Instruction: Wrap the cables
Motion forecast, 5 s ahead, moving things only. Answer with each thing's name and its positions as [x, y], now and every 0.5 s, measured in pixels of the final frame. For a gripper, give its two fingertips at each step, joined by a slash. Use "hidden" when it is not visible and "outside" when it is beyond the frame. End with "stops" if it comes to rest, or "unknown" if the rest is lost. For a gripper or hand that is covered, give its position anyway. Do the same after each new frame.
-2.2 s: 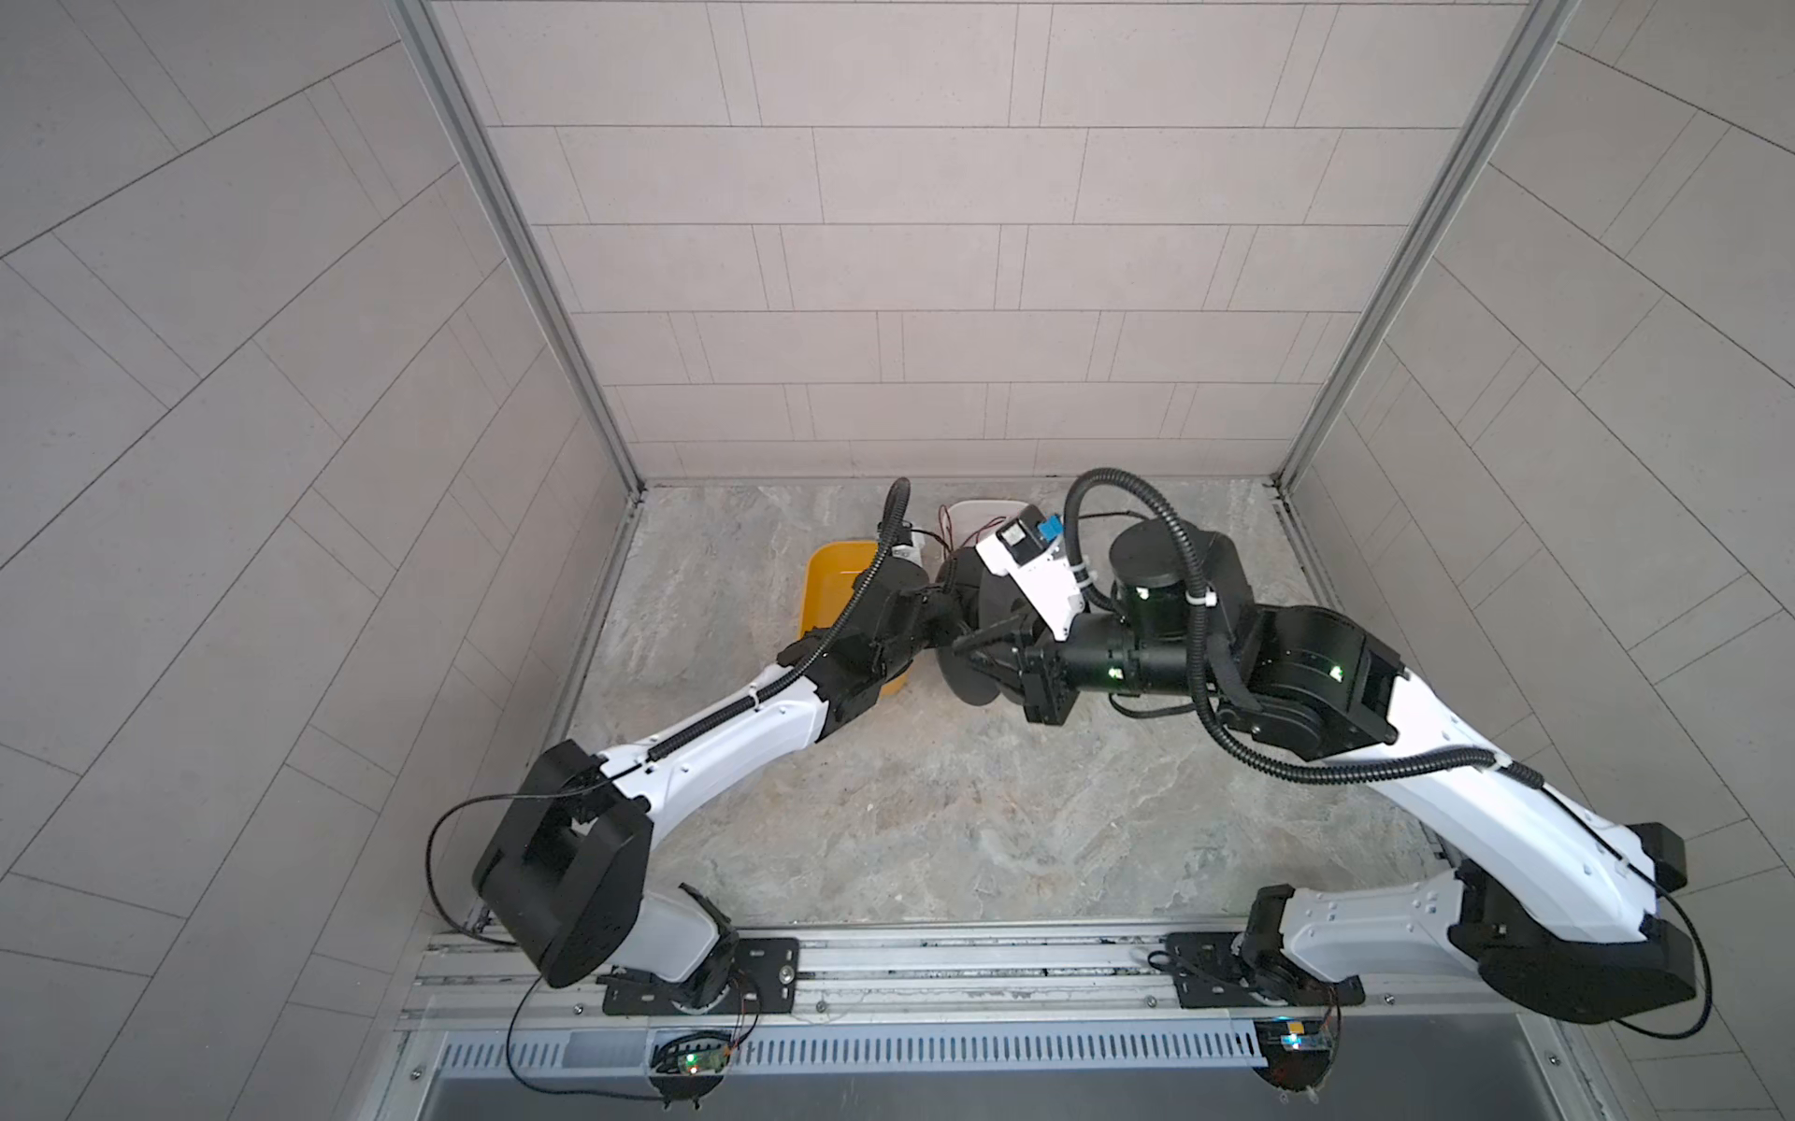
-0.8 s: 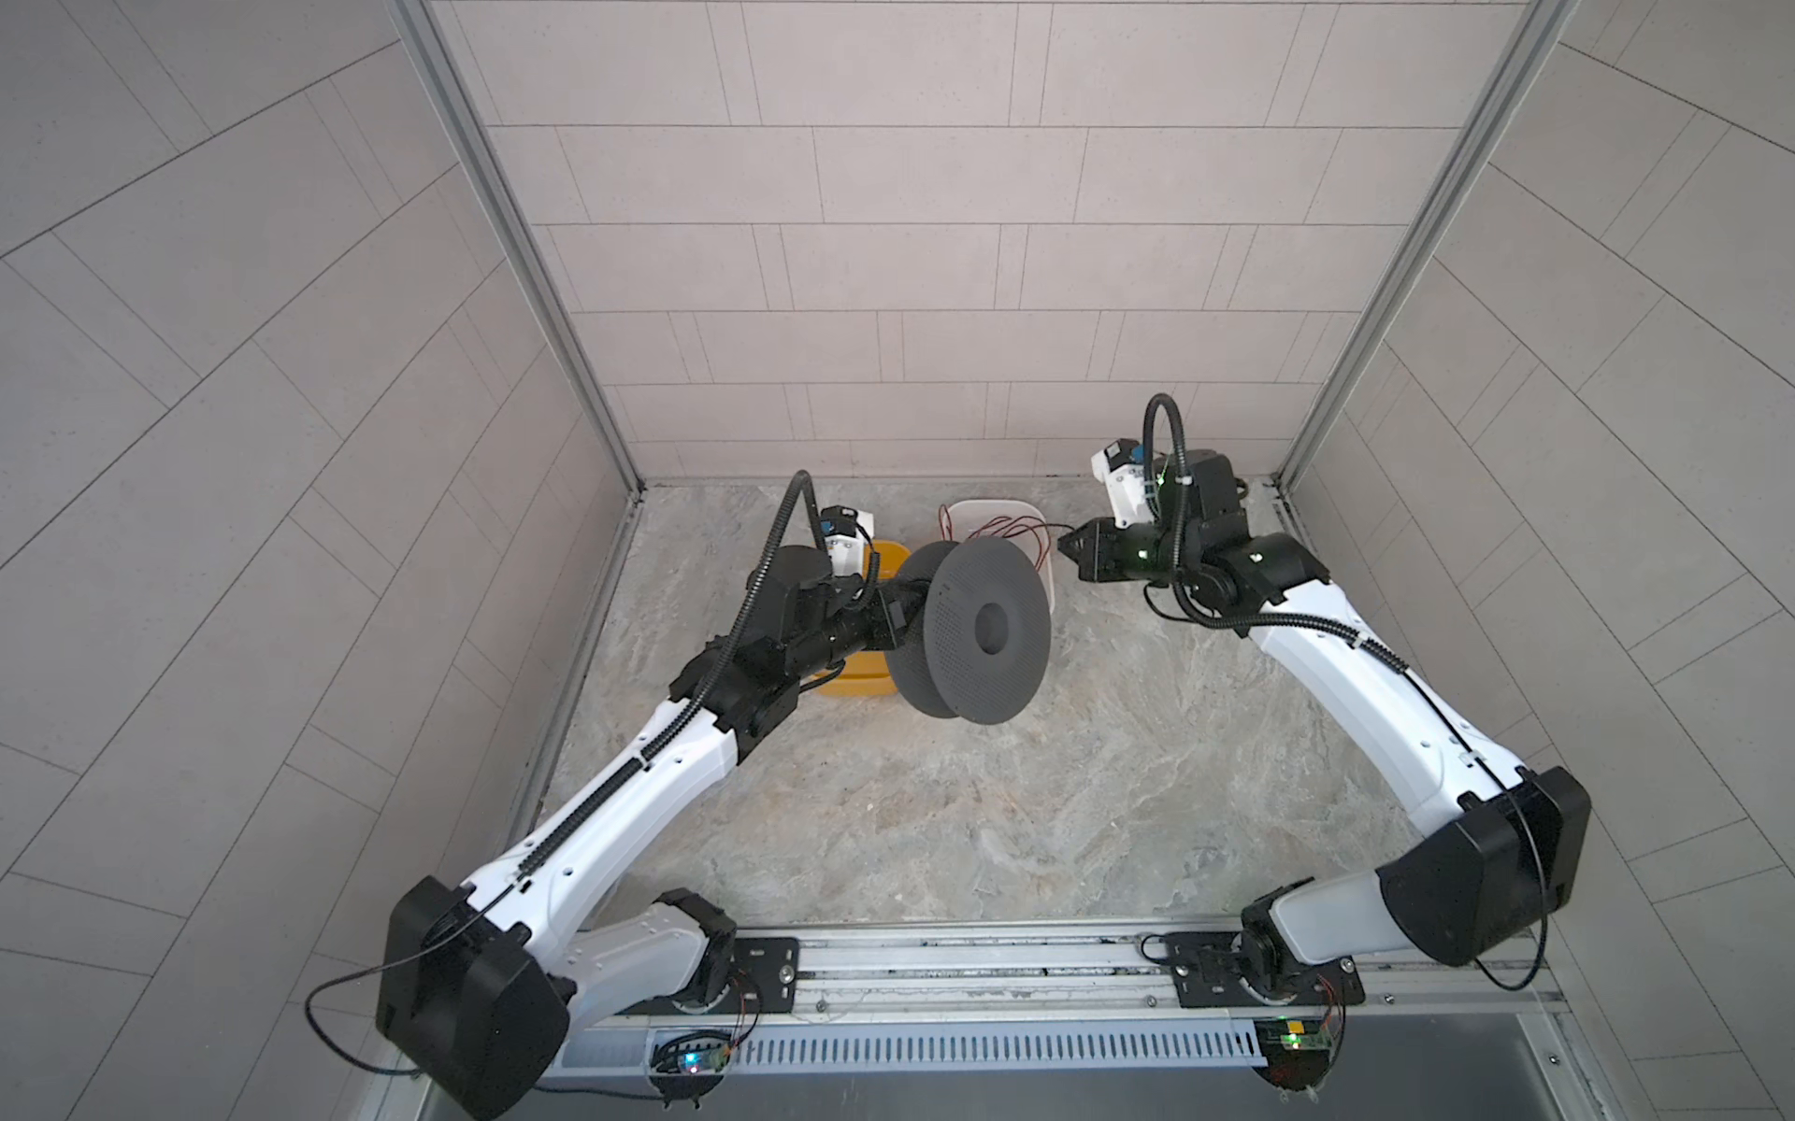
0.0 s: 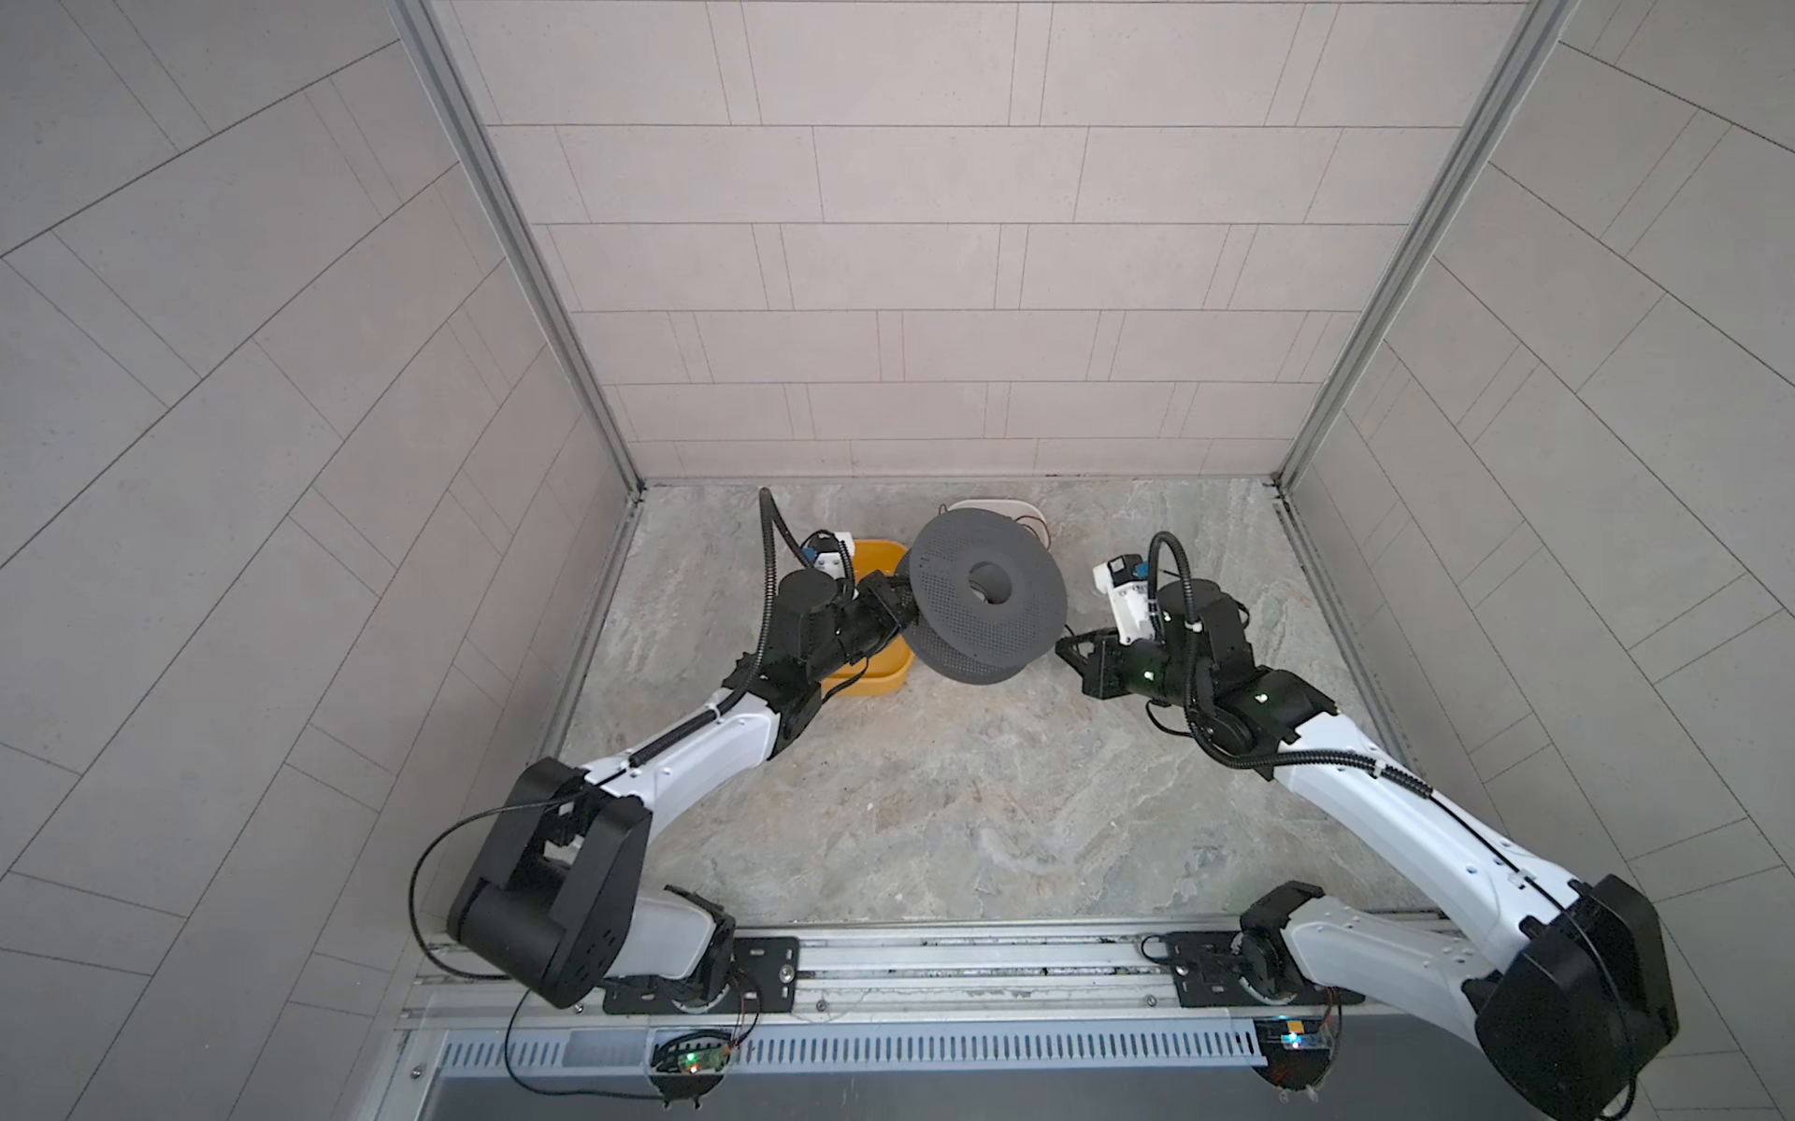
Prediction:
dark grey spool: [984, 594] [999, 603] [1005, 619] [1022, 651] [1048, 692] [1063, 709] [1071, 707] [1077, 692] [1076, 694] [1087, 691] [1098, 687]
thin black cable: [999, 605] [1010, 617] [1016, 631] [1031, 660] [1055, 701] [1067, 716] [1073, 713] [1077, 701] [1076, 702] [1084, 698] [1093, 693]
left gripper: [926, 589]/[931, 611] [940, 600]/[948, 619] [944, 617]/[952, 636] [962, 645]/[970, 664] [987, 686]/[996, 705] [1002, 705]/[1011, 724] [1011, 705]/[1020, 724] [1015, 692]/[1024, 712] [1013, 696]/[1021, 715] [1013, 712]/[1019, 732] [1013, 729]/[1018, 749]
right gripper: [1057, 645]/[1057, 653] [1060, 664]/[1060, 673] [1071, 683]/[1071, 692] [1093, 712]/[1093, 720] [1115, 751]/[1115, 759] [1123, 769]/[1123, 777] [1122, 770]/[1122, 778] [1113, 758]/[1113, 766] [1113, 758]/[1113, 767] [1112, 764]/[1112, 774] [1111, 770]/[1111, 781]

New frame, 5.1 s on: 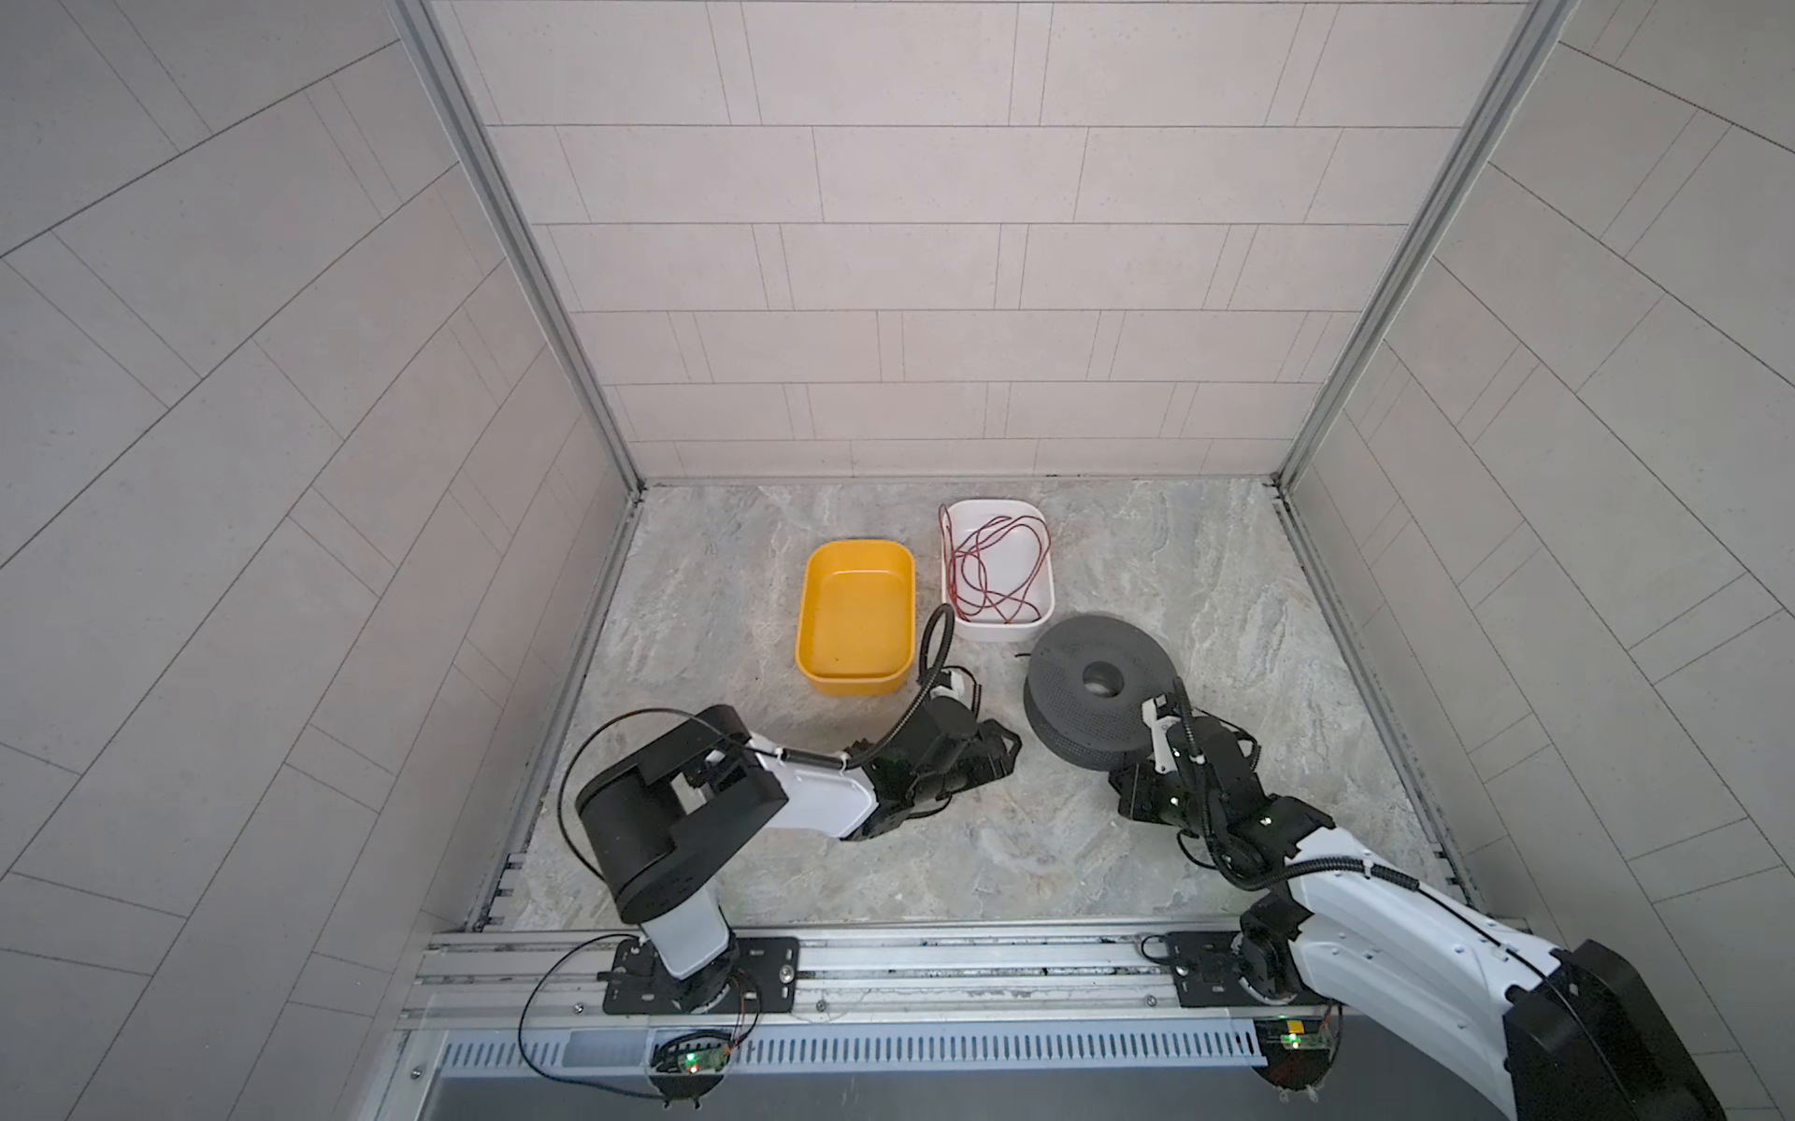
left gripper: [1013, 731]/[1018, 751] [1000, 724]/[1002, 746] [991, 723]/[991, 744] [992, 726]/[992, 745] [991, 724]/[991, 743] [973, 700]/[973, 722] [952, 672]/[952, 697] [878, 658]/[900, 683] [801, 645]/[846, 670] [723, 631]/[792, 657] [701, 635]/[786, 646]
right gripper: [1111, 771]/[1111, 782] [1094, 763]/[1092, 775] [1091, 764]/[1089, 775] [1100, 768]/[1095, 779] [1112, 768]/[1105, 781] [1132, 759]/[1121, 775] [1151, 749]/[1138, 766] [1157, 715]/[1174, 727] [1162, 680]/[1211, 686] [1166, 644]/[1248, 644] [1167, 635]/[1257, 642]

